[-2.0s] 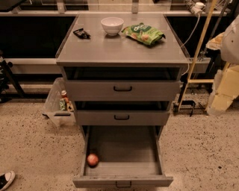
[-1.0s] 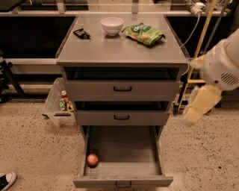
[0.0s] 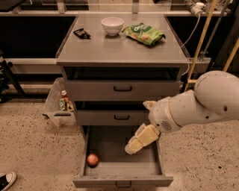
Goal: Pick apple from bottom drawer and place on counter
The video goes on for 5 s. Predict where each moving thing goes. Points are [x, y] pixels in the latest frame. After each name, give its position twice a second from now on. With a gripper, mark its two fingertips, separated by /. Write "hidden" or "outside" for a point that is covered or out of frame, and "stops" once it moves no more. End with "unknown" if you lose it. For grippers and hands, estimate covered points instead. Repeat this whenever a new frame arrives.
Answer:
robot gripper with yellow fingers: [127, 151]/[144, 103] [124, 153]/[138, 107] [116, 157]/[128, 113] [106, 161]/[117, 119] [100, 165]/[111, 123] [101, 164]/[111, 123] [104, 162]/[114, 125] [103, 162]/[114, 128] [99, 165]/[108, 132] [95, 167]/[103, 136] [96, 167]/[103, 136]

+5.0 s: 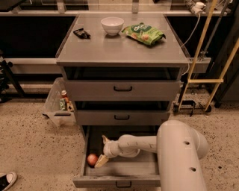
red apple: [93, 160] [93, 160] [93, 160] [93, 160] [93, 160] [93, 159] [93, 159] [97, 158] [103, 156] [109, 155] [114, 153]
robot gripper with yellow fingers: [96, 167]/[103, 136] [96, 168]/[102, 138] [94, 170]/[99, 141] [92, 173]/[96, 143] [90, 173]/[93, 146] [89, 171]/[91, 149] [90, 166]/[91, 151] [93, 164]/[95, 150] [98, 164]/[100, 149] [106, 163]/[106, 147] [110, 162]/[109, 145]

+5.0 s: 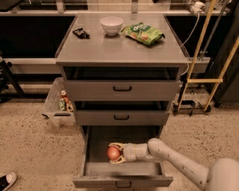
red apple: [114, 153] [118, 148] [120, 144] [120, 141] [121, 134] [113, 120] [110, 113] [110, 108] [111, 93] [112, 75] [115, 59]
robot gripper with yellow fingers: [110, 162]/[109, 145] [114, 157]/[113, 139] [117, 153]/[114, 136] [117, 151]/[114, 133] [117, 144]/[113, 125] [110, 131]/[104, 112] [107, 124]/[100, 103] [108, 119]/[100, 98] [110, 104]/[102, 84] [112, 86]/[103, 65] [114, 70]/[106, 49]

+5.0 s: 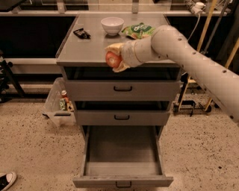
red apple: [115, 59] [120, 39] [123, 32] [124, 32] [125, 31] [128, 32] [128, 35] [128, 35] [127, 36] [127, 38] [127, 41]
robot gripper with yellow fingers: [114, 70]/[106, 49] [118, 51]/[112, 28] [120, 45]/[116, 21] [121, 44]/[118, 21] [121, 43]/[121, 21] [122, 45]/[124, 22] [121, 46]/[126, 26] [121, 46]/[126, 27] [119, 46]/[126, 28] [118, 46]/[126, 31] [116, 46]/[126, 35]

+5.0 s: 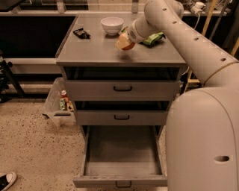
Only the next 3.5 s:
red apple: [127, 41] [125, 43] [123, 44] [121, 44] stops
robot gripper with yellow fingers: [116, 46]/[126, 35] [115, 46]/[125, 37] [113, 47]/[123, 38] [111, 46]/[121, 38] [108, 48]/[123, 36] [105, 49]/[126, 33] [106, 48]/[127, 32] [121, 34]/[141, 21]

